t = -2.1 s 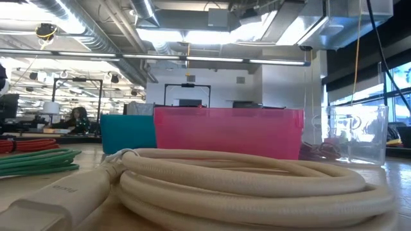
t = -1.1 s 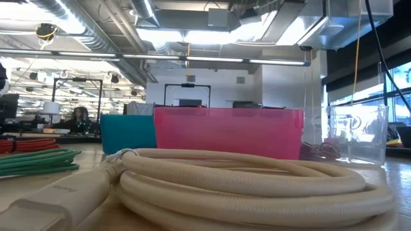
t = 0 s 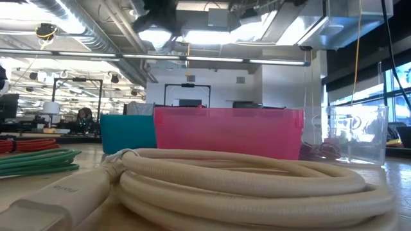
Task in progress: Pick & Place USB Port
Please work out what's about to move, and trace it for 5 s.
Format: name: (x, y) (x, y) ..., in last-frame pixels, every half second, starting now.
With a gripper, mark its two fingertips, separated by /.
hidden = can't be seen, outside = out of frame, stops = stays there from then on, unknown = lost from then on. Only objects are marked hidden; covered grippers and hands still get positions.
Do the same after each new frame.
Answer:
purple coiled cable: (168, 45) (167, 67) (163, 90) hidden hidden hidden hidden hidden hidden hidden hidden
teal plastic bin: (133, 135) (133, 135) (133, 135) (130, 134) (130, 134) (131, 133) (137, 126) (132, 132) stops
robot's left gripper: (180, 36)/(181, 36) (170, 68)/(170, 68) (171, 91)/(172, 91) (144, 117)/(144, 117) (141, 133)/(142, 133) (147, 149)/(147, 148) (145, 147)/(157, 144) (153, 122)/(168, 114) (160, 35)/(167, 20) outside outside
robot's right gripper: outside/(295, 5) (301, 9)/(311, 14) (310, 15)/(319, 17) (311, 15)/(319, 17) (310, 15)/(318, 17) (308, 14)/(317, 16) (308, 14)/(317, 16) (308, 14)/(317, 16) (307, 13)/(318, 18) outside/(291, 16) outside/(231, 7)

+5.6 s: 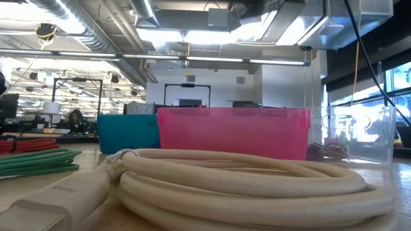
red coiled cable: (24, 146) (24, 146) (24, 146) (24, 146) (24, 146) (24, 146) (26, 137) (55, 85) (136, 12) hidden hidden
robot's left gripper: outside outside outside (66, 78)/(78, 73) (21, 117)/(35, 116) (5, 142)/(18, 143) (8, 150)/(10, 150) (66, 90)/(67, 90) outside outside outside
robot's right gripper: outside outside outside outside/(225, 2) outside/(227, 6) outside/(227, 6) outside/(227, 6) outside/(227, 6) outside outside outside

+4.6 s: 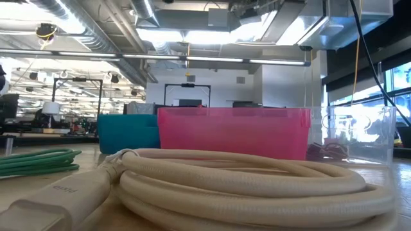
red coiled cable: hidden hidden hidden hidden hidden hidden (335, 89) (337, 111) (338, 134) (339, 151) (339, 151)
robot's left gripper: outside outside outside outside (171, 11)/outside (140, 25)/(146, 13) (136, 23)/(141, 14) stops
robot's right gripper: outside outside outside outside (306, 12)/(307, 13) (329, 56)/(331, 57) (331, 101)/(334, 102) (332, 134)/(335, 135) (333, 153)/(337, 154) (311, 144)/(333, 149) (310, 79)/(331, 81)

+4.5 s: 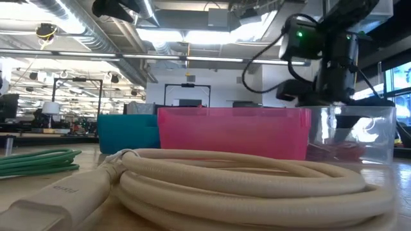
teal coiled cable: hidden hidden hidden hidden hidden hidden hidden (392, 41) (374, 57) (312, 59) (259, 18)
robot's left gripper: (133, 22)/(139, 13) (133, 22)/(139, 13) (132, 23)/(138, 15) (133, 23)/(139, 15) (133, 22)/(139, 14) (133, 22)/(139, 14) (133, 22)/(139, 14) (133, 22)/(139, 14) (133, 22)/(139, 14) (134, 22)/(141, 9) outside
robot's right gripper: (311, 144)/(333, 149) (310, 79)/(331, 81) (362, 50)/(398, 53) outside outside outside outside outside outside (296, 65)/(298, 65) (249, 8)/(249, 9)

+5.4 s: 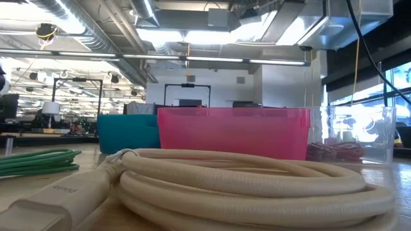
teal coiled cable: hidden hidden hidden hidden hidden (180, 23) (163, 69) (154, 103) hidden hidden hidden
robot's left gripper: outside outside outside outside outside outside (168, 65)/(168, 65) (159, 106)/(160, 106) (157, 132)/(158, 131) (153, 148)/(155, 148) (151, 139)/(166, 133)
robot's right gripper: outside outside outside outside outside outside outside (277, 0)/(291, 4) (279, 2)/(294, 6) stops

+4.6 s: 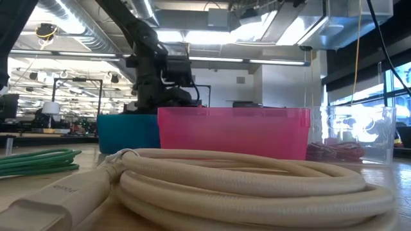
pale pink coiled cable: hidden hidden hidden hidden hidden hidden hidden hidden (40, 24) (87, 23) (146, 21)
robot's left gripper: (153, 147)/(157, 146) (153, 132)/(169, 125) (126, 43)/(133, 21) outside outside outside outside outside outside outside outside
robot's right gripper: (280, 2)/(294, 7) (280, 2)/(294, 7) (280, 3)/(294, 6) (280, 6)/(294, 8) (280, 6)/(294, 8) (281, 6)/(294, 8) (281, 6)/(293, 8) (281, 6)/(293, 8) (281, 6)/(293, 8) (277, 3)/(290, 8) outside

